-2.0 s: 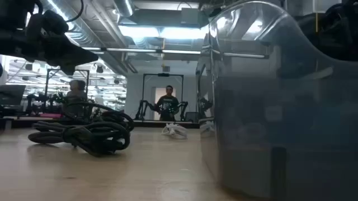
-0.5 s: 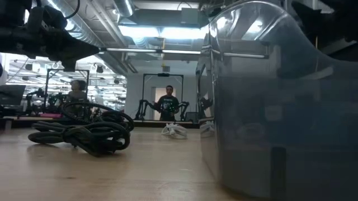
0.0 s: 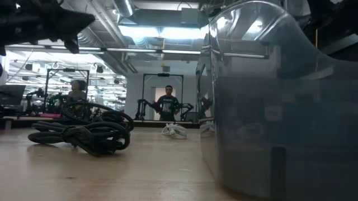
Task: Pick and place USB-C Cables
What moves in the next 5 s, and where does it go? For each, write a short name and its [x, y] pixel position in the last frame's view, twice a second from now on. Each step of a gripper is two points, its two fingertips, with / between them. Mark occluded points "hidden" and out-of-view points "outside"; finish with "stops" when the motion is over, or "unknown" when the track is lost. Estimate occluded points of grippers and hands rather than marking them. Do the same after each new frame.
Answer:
robot's left gripper: [93, 17]/[93, 17] outside [116, 26]/[116, 26] [115, 32]/[115, 32] [114, 42]/[114, 42] [114, 48]/[114, 48] [113, 54]/[113, 54] [112, 54]/[112, 54] [112, 54]/[112, 54] [112, 56]/[112, 56] [112, 58]/[112, 58]
robot's right gripper: outside outside outside [211, 6]/[209, 15] [169, 48]/[174, 56] [171, 103]/[182, 109] [159, 93]/[169, 100] [162, 114]/[173, 117] [171, 133]/[177, 133] [174, 81]/[176, 81] [228, 13]/[230, 16]

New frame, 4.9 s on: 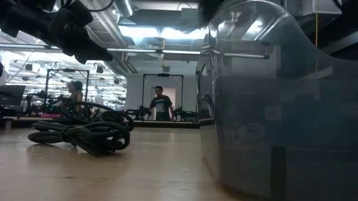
white bundled cable: [249, 133] hidden hidden hidden hidden hidden hidden hidden [211, 120] [242, 98] [294, 62]
robot's left gripper: [112, 57]/[112, 57] [112, 58]/[112, 58] [112, 58]/[112, 58] [108, 65]/[108, 65] stops
robot's right gripper: [206, 21]/[208, 23] outside/[276, 0] outside/[265, 22] [199, 38]/[209, 46] [229, 79]/[236, 84] [235, 113]/[241, 120] [243, 119]/[250, 128] [247, 125]/[252, 131] [241, 121]/[241, 121] [231, 75]/[231, 75] [310, 31]/[310, 31]

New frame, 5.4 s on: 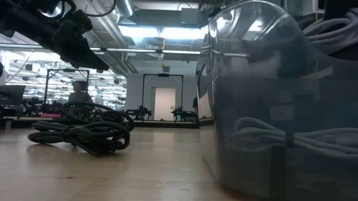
white bundled cable: [336, 32] [323, 66] [311, 99] [299, 132] stops
thick black bundled cable: [80, 138] [80, 138] [80, 138] [80, 138] [80, 138] [80, 138] [91, 137] [103, 135] [105, 136] [161, 78] [246, 31]
black looped cable: [98, 119] [98, 119] [98, 119] [98, 119] [98, 119] [98, 119] [104, 120] [110, 121] [119, 120] [128, 121] [131, 121]
robot's left gripper: [108, 67]/[108, 67] [108, 68]/[108, 68] [107, 69]/[107, 69] [104, 75]/[104, 75] stops
robot's right gripper: [330, 18]/[329, 23] [240, 27]/[244, 34] outside [45, 34]/[52, 42] [43, 82]/[51, 88] [43, 85]/[58, 95] [81, 126]/[93, 128] [92, 117]/[102, 117] [104, 139]/[113, 138] [149, 82]/[150, 82] [237, 11]/[237, 13]

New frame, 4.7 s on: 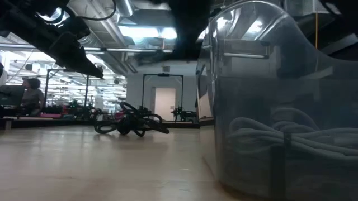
white bundled cable with black strap: [293, 140] [293, 140] [295, 145] [296, 146] stops
white bundled cable: [299, 132] [299, 132] hidden hidden [291, 136] stops
thick black bundled cable: [183, 55] [288, 16] [294, 116] [297, 124] [301, 132] stops
black looped cable: [131, 121] [131, 121] [131, 121] [133, 123] [135, 126] [149, 124] [180, 84] [232, 44] [275, 71] [288, 99] [288, 98]
robot's left gripper: [103, 75]/[103, 75] [102, 75]/[102, 75] [102, 75]/[102, 75] [102, 75]/[102, 75] [100, 79]/[100, 79] [100, 78]/[100, 78] [100, 78]/[100, 78] [100, 78]/[100, 78] [100, 78]/[100, 78] [100, 78]/[100, 78] [72, 51]/[72, 51]
robot's right gripper: [177, 51]/[177, 52] [290, 8]/[290, 11] [273, 12]/[274, 25] [164, 50]/[177, 53] [120, 100]/[133, 101] [148, 136]/[154, 134] [184, 95]/[186, 94] [256, 32]/[256, 35] [304, 27]/[302, 36] [261, 30]/[260, 35] [222, 28]/[226, 28]

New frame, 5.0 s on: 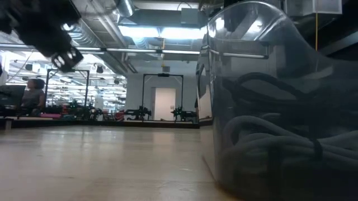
black looped cable: hidden hidden hidden hidden hidden [77, 128] [108, 126] [124, 128] [135, 128] [142, 128] [142, 128]
robot's left gripper: [72, 51]/[72, 51] outside outside [53, 138]/[53, 138] [69, 87]/[69, 87] [82, 119]/[82, 119] [71, 96]/[71, 96] [141, 124]/[141, 124] [108, 76]/[108, 76] [68, 79]/[68, 79] [78, 89]/[78, 89]
robot's right gripper: [222, 28]/[226, 28] [213, 25]/[219, 25] [212, 25]/[218, 24] [212, 24]/[218, 24] [210, 23]/[217, 24] [212, 24]/[218, 24] [211, 24]/[217, 24] [211, 24]/[217, 24] [196, 22]/[205, 20] [155, 52]/[163, 53] [141, 83]/[142, 84]

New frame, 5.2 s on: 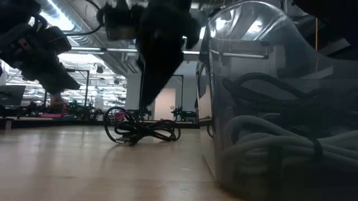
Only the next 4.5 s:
black looped cable: [142, 128] [141, 127] [178, 92] [247, 32] [307, 26] [299, 71] [294, 98] stops
robot's left gripper: [78, 87]/[78, 87] [81, 82]/[81, 82] [86, 78]/[86, 78] [86, 78]/[86, 78] [86, 78]/[86, 78] [85, 79]/[85, 79] [87, 78]/[87, 78] [87, 77]/[87, 77] [92, 69]/[92, 69] [91, 56]/[91, 56]
robot's right gripper: [141, 99]/[140, 100] [145, 137]/[146, 134] [191, 106]/[191, 105] [218, 28]/[218, 30] [303, 39]/[303, 41] [275, 36]/[272, 44] outside outside [294, 30]/[280, 41] [301, 38]/[287, 48]

